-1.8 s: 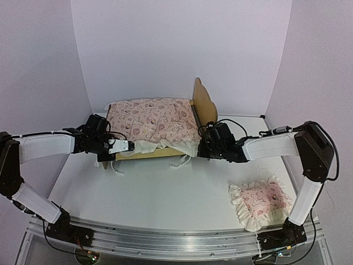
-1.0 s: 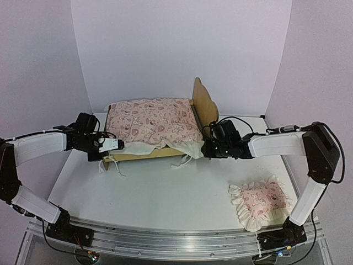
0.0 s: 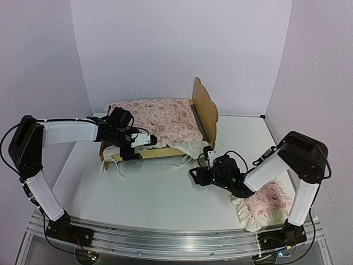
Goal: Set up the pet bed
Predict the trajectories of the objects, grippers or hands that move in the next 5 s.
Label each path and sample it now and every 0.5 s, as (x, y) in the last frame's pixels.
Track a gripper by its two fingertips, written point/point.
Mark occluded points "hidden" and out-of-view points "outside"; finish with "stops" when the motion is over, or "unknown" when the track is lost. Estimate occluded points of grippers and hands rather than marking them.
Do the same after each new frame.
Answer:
wooden pet bed frame: (160, 128) (160, 128) (160, 127) (162, 125) (162, 125) (162, 125) (157, 126) (152, 128) stops
robot's left gripper: (141, 142)/(141, 159) (140, 147)/(141, 157) (143, 155)/(143, 156) (147, 149)/(148, 150) (149, 148)/(149, 149) (149, 149)/(149, 150) (143, 146)/(143, 147) (136, 153)/(136, 154) (135, 142)/(136, 154) (153, 133)/(155, 149) (162, 160)/(169, 171)
robot's right gripper: (190, 171)/(201, 169) (184, 161)/(194, 161) (183, 155)/(192, 157) (193, 163)/(203, 164) (190, 152)/(196, 153) (193, 147)/(193, 148) (200, 167)/(200, 167) (191, 177)/(192, 177) (185, 177)/(189, 177) (203, 169)/(208, 169) (199, 166)/(203, 166)

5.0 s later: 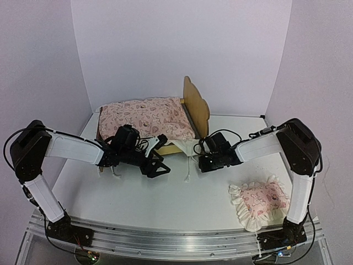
robot's left gripper: (163, 160)/(169, 170) (175, 179)/(181, 190) (185, 175)/(189, 181) (186, 174)/(186, 174) (191, 168)/(191, 168) (191, 163)/(191, 163) (190, 162)/(190, 162) (190, 161)/(191, 164) (181, 161)/(187, 164) (184, 161)/(190, 162) (192, 152)/(198, 154)
robot's right gripper: (200, 166)/(202, 166) (204, 171)/(204, 171) (202, 172)/(202, 172) (197, 177)/(199, 177) (201, 173)/(208, 167) (194, 169)/(198, 162) (191, 163)/(193, 159) (192, 161)/(192, 161) (199, 164)/(199, 164) stops

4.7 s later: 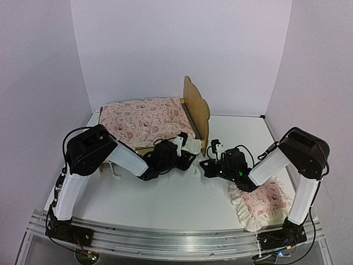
wooden pet bed frame: (152, 128) (152, 128) (152, 128) (148, 126) (142, 123) (139, 122) stops
pink mattress with white ties: (147, 125) (147, 124) (146, 124) (143, 123) (139, 120) (137, 120) stops
robot's left gripper: (188, 155)/(194, 157) (190, 154)/(196, 156) (193, 156)/(193, 156) (189, 157)/(189, 157) (184, 160)/(184, 160) (178, 160)/(178, 160) (173, 162)/(176, 163) (165, 162)/(173, 166) (161, 158)/(169, 162) (164, 161)/(164, 161) (165, 161)/(165, 161)
robot's right gripper: (201, 163)/(201, 163) (200, 164)/(200, 164) (200, 163)/(200, 163) (192, 158)/(192, 158) (189, 159)/(189, 159) (181, 159)/(181, 159) (177, 164)/(177, 164) (177, 166)/(177, 166) (176, 166)/(176, 166) (176, 162)/(176, 162) (172, 160)/(173, 160)

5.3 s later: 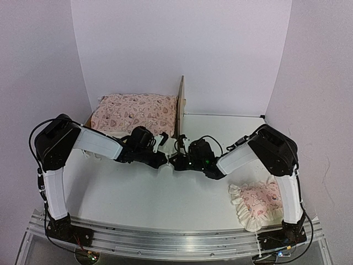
robot's left gripper: (166, 161)/(166, 161) (162, 164)/(162, 164) (161, 162)/(161, 162) (159, 162)/(159, 162) (159, 165)/(159, 165) (158, 167)/(160, 168) (150, 155)/(154, 160) (156, 159)/(157, 166) (160, 159)/(160, 163) (159, 161)/(159, 161) (158, 160)/(158, 160)
robot's right gripper: (171, 159)/(171, 159) (172, 161)/(172, 161) (170, 158)/(170, 158) (163, 159)/(163, 159) (162, 163)/(162, 163) (162, 162)/(162, 162) (161, 162)/(161, 162) (159, 164)/(159, 164) (160, 164)/(160, 164) (161, 164)/(161, 164) (166, 162)/(168, 161)

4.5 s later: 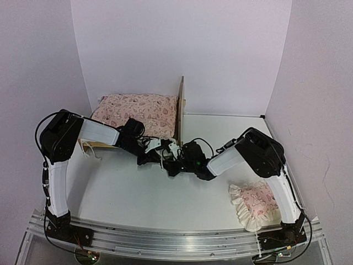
robot's left gripper: (159, 161)/(159, 161) (158, 160)/(158, 160) (158, 160)/(158, 160) (155, 162)/(155, 162) (156, 161)/(156, 161) (156, 162)/(156, 162) (156, 160)/(156, 160) (155, 160)/(155, 160) (154, 161)/(154, 161) (152, 166)/(152, 166) (154, 169)/(154, 169)
robot's right gripper: (161, 164)/(161, 164) (167, 161)/(169, 159) (176, 171)/(181, 166) (171, 164)/(176, 159) (166, 165)/(170, 162) (164, 168)/(166, 167) (161, 170)/(161, 169) (159, 169)/(163, 167) (162, 168)/(167, 164) (160, 162)/(164, 161) (159, 162)/(163, 162)

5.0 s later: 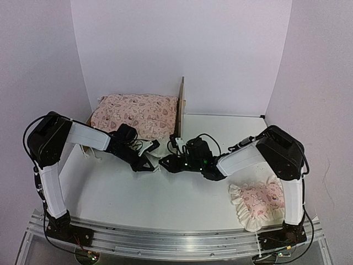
robot's left gripper: (153, 169)/(153, 169) (158, 169)/(158, 169) (156, 162)/(160, 165) (156, 162)/(161, 162) (159, 160)/(164, 160) (161, 162)/(161, 162) (160, 162)/(160, 162) (161, 163)/(161, 163) (154, 162)/(158, 166) (150, 162)/(151, 166) (154, 161)/(154, 163)

